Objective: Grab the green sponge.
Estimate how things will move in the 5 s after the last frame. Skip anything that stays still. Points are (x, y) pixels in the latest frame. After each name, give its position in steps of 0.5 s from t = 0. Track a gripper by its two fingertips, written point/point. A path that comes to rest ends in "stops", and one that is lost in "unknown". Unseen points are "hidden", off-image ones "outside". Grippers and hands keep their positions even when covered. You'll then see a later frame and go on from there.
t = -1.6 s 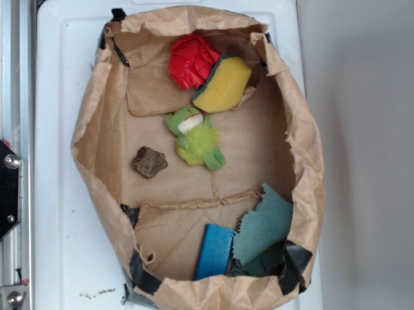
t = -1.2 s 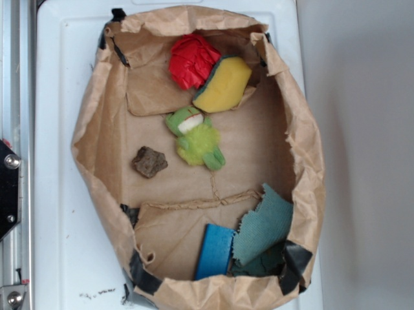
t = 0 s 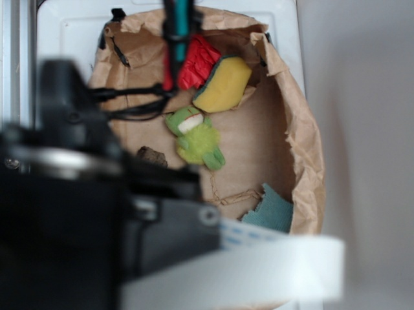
robot's right gripper: (121, 165)/(133, 262) (154, 137)/(191, 219) (177, 86)/(219, 153) (184, 67)/(213, 137) (126, 52)/(155, 124) (127, 52)/(156, 124) (156, 55)/(188, 118) (152, 73)/(190, 131) (164, 68)/(205, 123) (200, 101)/(238, 154) (212, 108)/(250, 160)

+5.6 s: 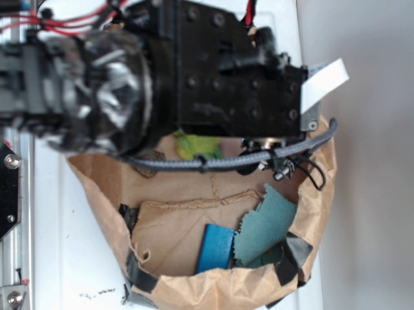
yellow and green sponge: hidden hidden hidden hidden (232, 80) (232, 80) (233, 79) (232, 79) (219, 87) (206, 94) hidden
crumpled red paper ball: hidden hidden hidden hidden (201, 59) (201, 60) (202, 60) (203, 61) (199, 60) (195, 63) (195, 79)
robot's right gripper: (228, 97)/(266, 146) (235, 89)/(272, 135) (229, 82)/(265, 127) (232, 80)/(267, 125) (228, 75)/(262, 119) (226, 75)/(260, 117) (231, 84)/(253, 112) (236, 88)/(251, 106) (231, 94)/(240, 106) (206, 99)/(216, 113) (200, 98)/(210, 112)

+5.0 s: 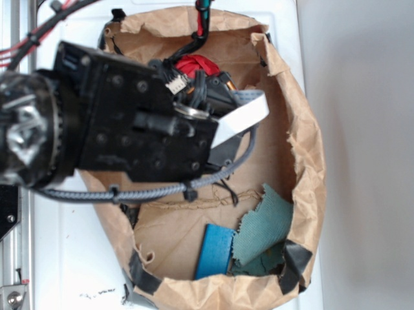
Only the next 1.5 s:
robot's right gripper: (200, 98)/(210, 112) (187, 104)/(196, 120) (182, 112)/(189, 131) (180, 116)/(186, 138)

